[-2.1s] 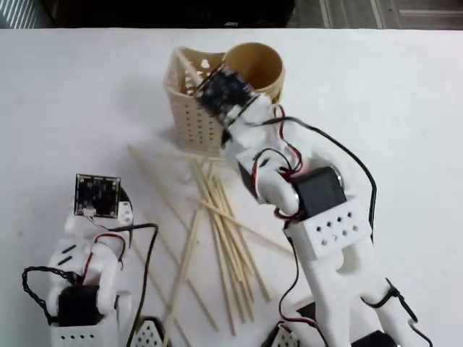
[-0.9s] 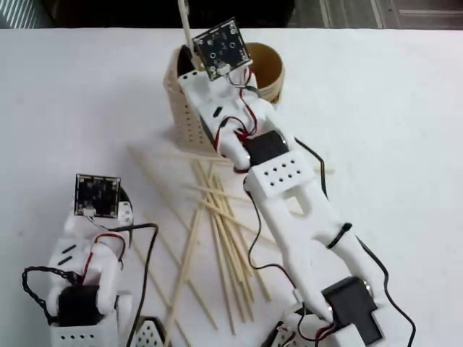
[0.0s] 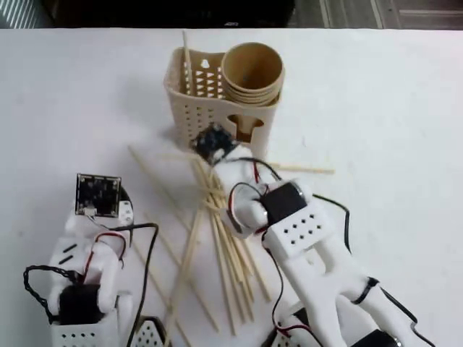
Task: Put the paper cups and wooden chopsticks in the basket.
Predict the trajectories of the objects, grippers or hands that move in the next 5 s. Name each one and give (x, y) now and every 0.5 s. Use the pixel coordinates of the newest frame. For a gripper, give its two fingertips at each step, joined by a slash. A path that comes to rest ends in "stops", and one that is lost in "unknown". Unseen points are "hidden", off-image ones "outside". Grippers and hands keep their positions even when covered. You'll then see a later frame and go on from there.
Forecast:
wooden chopstick: (245, 200) (245, 200) (248, 205) (252, 209) (252, 208) (251, 195) (257, 153) (294, 145) (328, 140) stops
wooden chopstick: (247, 228) (247, 228) (238, 225) (229, 221) (225, 218) (224, 217) (224, 217) (224, 217) (224, 217) (224, 217) (228, 216)
wooden chopstick: (182, 278) (182, 278) (182, 278) (182, 278) (182, 278) (182, 278) (182, 278) (182, 278) (182, 278) (181, 278) (173, 272)
left gripper: (110, 182)/(119, 185) (110, 182)/(119, 185) (110, 182)/(119, 185) (110, 182)/(119, 185) (110, 182)/(119, 185) (109, 181)/(118, 184) (101, 177)/(108, 176) (116, 181)/(132, 187) (158, 213)/(181, 226) (171, 231)/(194, 241) (176, 235)/(189, 241)
right gripper: (219, 189)/(239, 181) (223, 219)/(244, 206) (233, 216)/(248, 207) (243, 214)/(252, 208) (247, 209)/(254, 205) (249, 199)/(256, 195) (252, 169)/(263, 167) (281, 156)/(293, 158) (311, 148)/(320, 153) stops

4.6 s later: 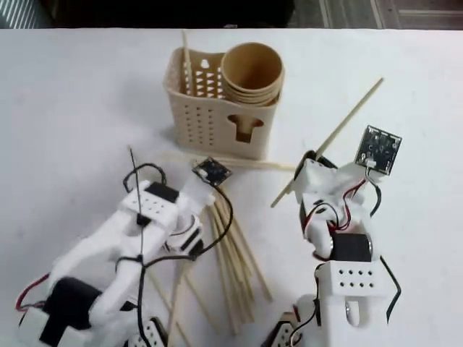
wooden chopstick: (327, 142) (327, 142) (327, 142) (327, 142) (332, 134) (285, 86) (246, 34) (204, 53) (194, 72) (219, 83) (219, 83)
wooden chopstick: (180, 278) (171, 271) (163, 254) (153, 241) (138, 213) (129, 199) (123, 213) (123, 213) (123, 213) (122, 211) (124, 193)
wooden chopstick: (199, 222) (193, 216) (186, 195) (184, 180) (164, 133) (147, 122) (137, 124) (137, 124) (137, 124) (135, 120) (131, 94)
left gripper: (174, 235)/(197, 244) (177, 235)/(187, 240) (171, 223)/(177, 226) (166, 201)/(172, 204) (146, 175)/(156, 178) (131, 174)/(144, 177) (124, 185)/(138, 187) (124, 185)/(138, 187) (124, 185)/(138, 187) (122, 182)/(137, 184) (123, 158)/(139, 160)
right gripper: (310, 150)/(319, 155) (310, 150)/(319, 155) (310, 150)/(319, 155) (310, 150)/(319, 155) (313, 142)/(323, 147) (268, 92)/(282, 94) (240, 17)/(257, 18) (210, 24)/(231, 21) (193, 49)/(222, 43) (199, 98)/(233, 91) (228, 135)/(257, 129)

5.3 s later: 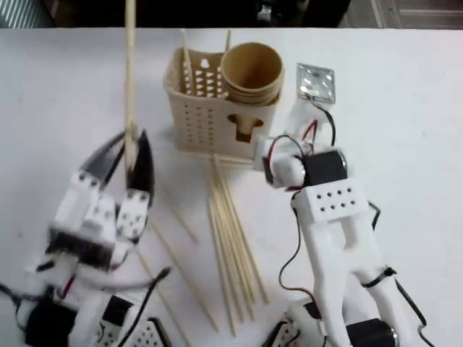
wooden chopstick: (130, 170) (145, 116) hidden hidden hidden (156, 163) stops
wooden chopstick: (130, 64) (135, 22) (167, 13) (193, 23) (210, 61) (208, 101) stops
wooden chopstick: (234, 257) (234, 257) (234, 257) (234, 257) (234, 257) (234, 257) (234, 257) (234, 257) (234, 257) (235, 255) (241, 250)
left gripper: (128, 129)/(143, 129) (139, 64)/(155, 63) (167, 28)/(183, 28) (189, 16)/(207, 19) (203, 39)/(225, 47) (187, 58)/(207, 62) (134, 107)/(158, 109) (93, 153)/(123, 155) (78, 169)/(110, 166) (71, 175)/(102, 168) (71, 175)/(102, 168)
right gripper: (264, 152)/(291, 148) (310, 153)/(333, 160) (311, 153)/(335, 160) (313, 153)/(336, 160) (313, 153)/(336, 160) (313, 153)/(336, 160) (313, 158)/(337, 163) (296, 176)/(322, 176) (251, 202)/(274, 196) (220, 215)/(241, 206) (219, 214)/(234, 207)

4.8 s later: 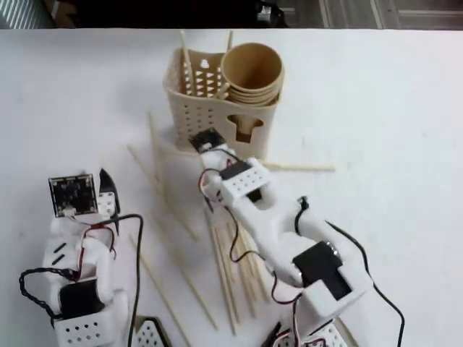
wooden chopstick: (231, 215) (235, 210) (226, 207) (217, 203) stops
wooden chopstick: (182, 272) (182, 272) (182, 272) (182, 272) (182, 272) (182, 272) (182, 272) (182, 272) (182, 272) (182, 272) (172, 273)
wooden chopstick: (237, 253) (247, 244) (221, 197) (191, 119) (195, 49) (204, 65) (211, 105) stops
wooden chopstick: (245, 240) (242, 252) stops
left gripper: (71, 175)/(102, 168) (71, 175)/(102, 168) (71, 175)/(102, 168) (71, 175)/(102, 168) (71, 175)/(102, 168) (71, 175)/(102, 168) (75, 173)/(102, 169) (77, 167)/(98, 167) (107, 177)/(136, 178) (133, 176)/(160, 178) (142, 177)/(162, 179)
right gripper: (216, 215)/(236, 207) (224, 211)/(230, 207) (210, 186)/(218, 182) (177, 103)/(189, 98) (179, 23)/(194, 18) (190, 14)/(213, 12) (221, 106)/(237, 100) (246, 176)/(256, 173) (272, 171)/(282, 171) stops

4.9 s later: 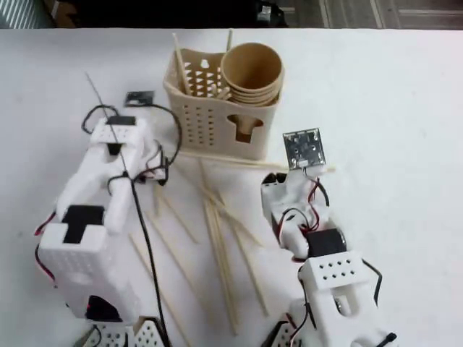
wooden chopstick: (154, 165) (144, 158) (125, 101) hidden hidden hidden hidden (194, 98) stops
wooden chopstick: (163, 194) (146, 192) (128, 157) hidden hidden hidden hidden (211, 93) stops
wooden chopstick: (182, 272) (135, 278) (116, 280) stops
wooden chopstick: (162, 294) (151, 309) (146, 314) stops
left gripper: (143, 179)/(165, 181) (139, 170)/(149, 171) (123, 127)/(131, 128) (134, 61)/(144, 61) (155, 15)/(167, 15) (129, 51)/(140, 51) (103, 87)/(112, 87) (85, 119)/(94, 119) (79, 143)/(88, 142) (74, 167)/(82, 166) (71, 181)/(79, 180)
right gripper: (271, 173)/(281, 173) (271, 173)/(281, 173) (271, 173)/(281, 173) (271, 173)/(281, 173) (271, 173)/(281, 173) (271, 173)/(281, 173) (271, 174)/(281, 174) (262, 182)/(273, 181) (240, 203)/(254, 197) (218, 223)/(234, 213) (203, 237)/(221, 224)

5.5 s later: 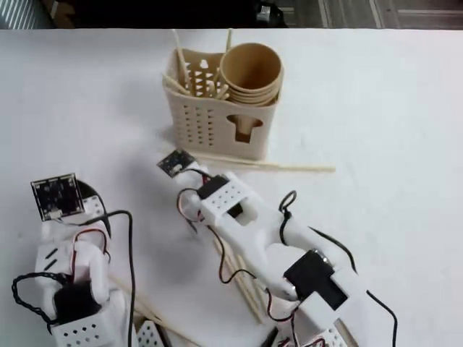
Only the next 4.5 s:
wooden chopstick: (229, 258) (227, 258) (227, 258) (226, 259) (220, 229) (204, 153) (196, 93) (193, 43) (212, 87) (212, 87)
right gripper: (205, 231)/(213, 226) (199, 226)/(215, 215) (200, 229)/(212, 221) (200, 233)/(209, 227) (197, 207)/(206, 202) (190, 138)/(200, 133) (185, 78)/(197, 74) (182, 26)/(194, 22) (211, 116)/(231, 108) (226, 201)/(245, 191)

